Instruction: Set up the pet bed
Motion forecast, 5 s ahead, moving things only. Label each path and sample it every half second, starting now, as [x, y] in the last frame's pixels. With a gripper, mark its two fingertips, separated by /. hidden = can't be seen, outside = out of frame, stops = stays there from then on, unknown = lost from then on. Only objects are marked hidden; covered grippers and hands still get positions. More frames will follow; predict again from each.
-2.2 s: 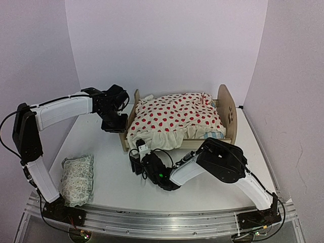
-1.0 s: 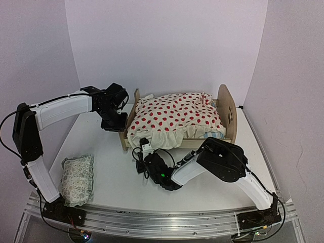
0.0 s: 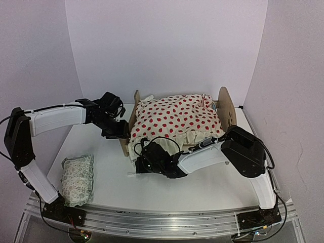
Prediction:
robot's left gripper: [120, 137]/[130, 137] [113, 133]/[127, 135] [118, 154]/[126, 160] [128, 165]/[134, 173] [134, 160]/[139, 168] [135, 163]/[139, 169] [135, 162]/[140, 169] [139, 161]/[139, 161] [135, 160]/[138, 162] [121, 160]/[128, 165] [128, 164]/[135, 170]
robot's right gripper: [137, 163]/[137, 163] [140, 159]/[140, 159] [138, 156]/[138, 156] [140, 160]/[140, 161] [140, 159]/[140, 159] [142, 160]/[142, 161] [143, 160]/[143, 161] [145, 157]/[146, 157] [141, 155]/[142, 156] [140, 153]/[140, 153] [140, 153]/[141, 153]

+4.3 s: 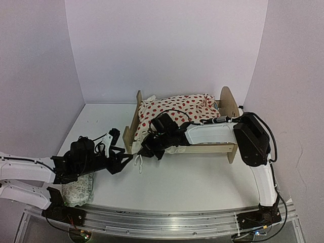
robot's left gripper: [124, 151]/[132, 157] [124, 163]/[130, 168] [133, 163]/[140, 169] [139, 161]/[141, 163] [139, 163]/[139, 163] [136, 172]/[136, 172] [131, 174]/[131, 174] [130, 177]/[130, 177] [133, 175]/[133, 175] [134, 175]/[134, 175] [138, 177]/[138, 177]
robot's right gripper: [139, 154]/[140, 154] [140, 151]/[140, 152] [140, 154]/[140, 154] [140, 155]/[141, 155] [139, 153]/[146, 161] [145, 156]/[152, 162] [141, 167]/[150, 170] [141, 168]/[147, 169] [130, 169]/[132, 170] [141, 167]/[151, 167] [156, 169]/[167, 168]

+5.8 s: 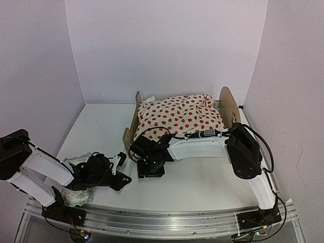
robot's left gripper: [129, 179]/[131, 180] [130, 176]/[131, 177] [131, 176]/[133, 177] [132, 175]/[133, 175] [135, 176]/[136, 176] [142, 175]/[144, 176] [133, 166]/[148, 172] [111, 166]/[125, 162] [115, 172]/[126, 171] [118, 175]/[128, 174] [120, 175]/[130, 174]
robot's right gripper: [141, 175]/[151, 175] [143, 174]/[149, 174] [141, 177]/[142, 177] [140, 185]/[140, 185] [139, 185]/[144, 185] [147, 173]/[153, 173] [151, 174]/[157, 173] [145, 172]/[152, 172] [130, 157]/[139, 158] [136, 153]/[144, 154] [136, 145]/[144, 146]

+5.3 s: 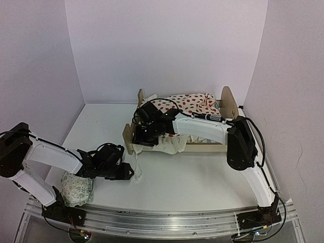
robot's left gripper: [123, 173]/[133, 173] [128, 173]/[137, 173] [133, 171]/[140, 171] [130, 172]/[137, 173] [130, 173]/[135, 174] [131, 173]/[132, 173] [127, 165]/[127, 165] [127, 156]/[127, 156] [132, 150]/[132, 150] stops
robot's right gripper: [134, 142]/[142, 143] [138, 136]/[146, 138] [138, 135]/[146, 137] [139, 137]/[146, 139] [139, 137]/[146, 139] [138, 137]/[146, 140] [136, 137]/[144, 140] [144, 139]/[153, 143] [154, 178]/[160, 177] [144, 162]/[150, 162] [137, 156]/[142, 156]

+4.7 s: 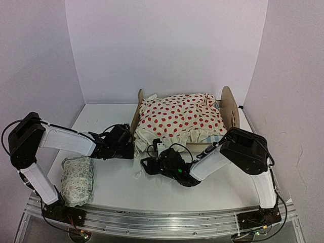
robot's left gripper: [130, 150]/[130, 150] [129, 149]/[129, 149] [128, 151]/[128, 151] [128, 150]/[128, 150] [131, 149]/[131, 149] [135, 148]/[135, 148] [133, 149]/[137, 148] [135, 149]/[136, 148] [135, 147]/[135, 147] [133, 145]/[133, 145] [133, 145]/[133, 145]
robot's right gripper: [142, 161]/[148, 160] [136, 157]/[142, 156] [136, 154]/[138, 153] [137, 154]/[137, 154] [137, 155]/[137, 155] [134, 157]/[134, 157] [134, 156]/[134, 156] [134, 155]/[134, 155] [132, 156]/[136, 156] [139, 155]/[145, 154] [135, 147]/[140, 147]

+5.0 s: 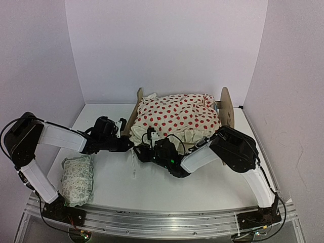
robot's left gripper: [133, 145]/[133, 145] [133, 145]/[133, 145] [132, 145]/[133, 145] [122, 144]/[136, 143] [119, 152]/[131, 155] [123, 164]/[134, 168] [133, 168]/[134, 168] [122, 155]/[122, 155] [116, 131]/[116, 131] stops
robot's right gripper: [135, 147]/[140, 147] [132, 148]/[136, 148] [133, 147]/[133, 147] [137, 148]/[137, 148] [139, 147]/[139, 147] [141, 146]/[141, 147] [142, 146]/[142, 147] [148, 147]/[148, 148] [148, 148]/[148, 148] [150, 148]/[150, 148] [153, 149]/[153, 149]

